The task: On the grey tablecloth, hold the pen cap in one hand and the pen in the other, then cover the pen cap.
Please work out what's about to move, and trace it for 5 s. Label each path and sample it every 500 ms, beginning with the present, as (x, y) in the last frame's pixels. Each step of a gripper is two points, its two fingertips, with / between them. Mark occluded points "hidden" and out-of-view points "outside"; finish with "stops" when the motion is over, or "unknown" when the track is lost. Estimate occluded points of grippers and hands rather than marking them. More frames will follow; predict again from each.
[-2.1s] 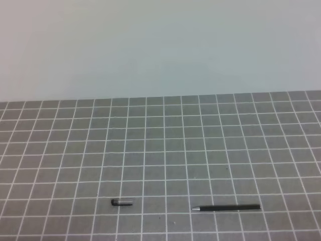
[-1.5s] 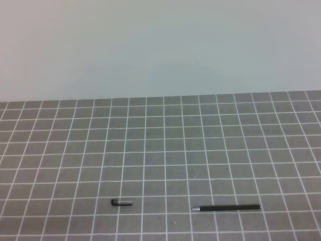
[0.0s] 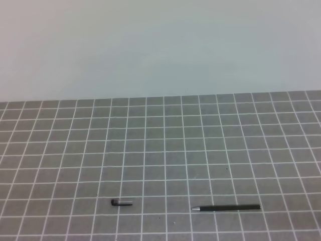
black pen: (227, 208) (227, 208) (227, 208) (227, 208) (227, 208) (227, 208) (227, 208) (227, 208) (227, 208) (227, 207) (227, 201)
right gripper: outside outside outside outside outside outside (280, 207)/(270, 194) (261, 211)/(254, 195) (252, 211)/(247, 197) (247, 214)/(244, 202) (244, 206)/(243, 199)

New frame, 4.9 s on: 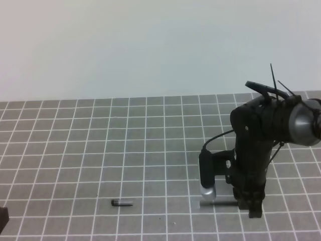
black pen: (228, 203) (222, 193) (202, 179) (196, 174) (198, 176) (201, 179) (204, 182) (204, 182) (203, 172) (200, 153) (220, 194)
left gripper: outside outside outside (64, 165)/(52, 149) (77, 177)/(69, 162) (93, 193)/(91, 178) (109, 209)/(112, 195) (112, 212)/(114, 202) (108, 195)/(109, 189) (101, 163)/(101, 157) (80, 175)/(80, 169)
right gripper: (245, 208)/(244, 201) (241, 198)/(240, 191) (222, 186)/(223, 179) (216, 182)/(217, 175) (216, 184)/(218, 177) (218, 187)/(220, 180) (220, 190)/(222, 183) (221, 191)/(222, 184) (218, 182)/(221, 176) (214, 167)/(218, 161) (236, 212)/(241, 205)

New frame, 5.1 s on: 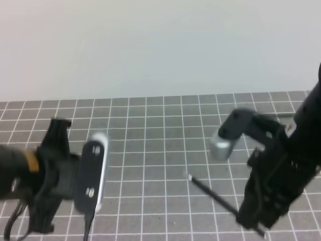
clear and black pen cap: hidden (123, 206) (139, 211) (143, 214) (147, 222) (152, 231) (151, 235) (154, 239) stops
left gripper: (75, 180)/(75, 174) (115, 203)/(119, 196) (131, 209)/(134, 201) (135, 211)/(138, 203) (140, 219)/(144, 210) (145, 227)/(149, 219) (145, 231)/(149, 222) (151, 236)/(155, 228) (149, 234)/(153, 225) (148, 234)/(152, 226) (150, 237)/(153, 229)

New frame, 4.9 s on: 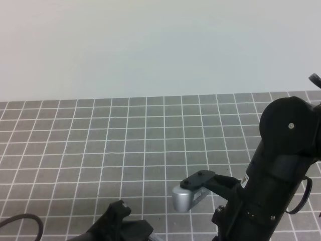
black pen: hidden hidden hidden hidden hidden hidden (188, 234) (200, 178) (205, 172) (205, 172) (202, 176)
clear and black pen cap: (153, 238) hidden hidden hidden hidden hidden (162, 209) (186, 147) (196, 144) (201, 147) (198, 153)
left gripper: (148, 236)/(152, 228) (154, 240)/(157, 233) (157, 240)/(161, 233) outside outside (178, 240)/(175, 225) (149, 202)/(145, 175) (106, 210)/(63, 173) (129, 203)/(77, 173) (150, 190)/(92, 173) (170, 185)/(111, 179)
right gripper: outside outside outside outside outside outside outside (206, 199)/(212, 196) (207, 193)/(213, 191) (205, 190)/(213, 189) (202, 192)/(211, 191)

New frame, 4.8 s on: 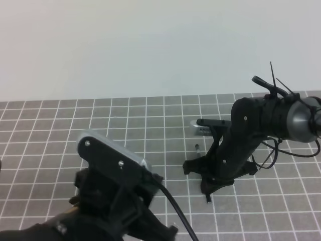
left gripper: (160, 178)/(103, 173) (184, 195)/(123, 188) (112, 187)/(73, 147) (40, 178)/(24, 106) (34, 211)/(26, 128) (29, 237)/(26, 145) (29, 235)/(23, 143) (29, 235)/(24, 143) (29, 235)/(24, 143) (21, 238)/(41, 146) (6, 238)/(24, 119)
right gripper: (203, 192)/(210, 191) (201, 192)/(212, 191) (202, 187)/(217, 185) (203, 182)/(222, 179) (222, 141)/(238, 143) (238, 108)/(251, 113) outside outside outside outside outside

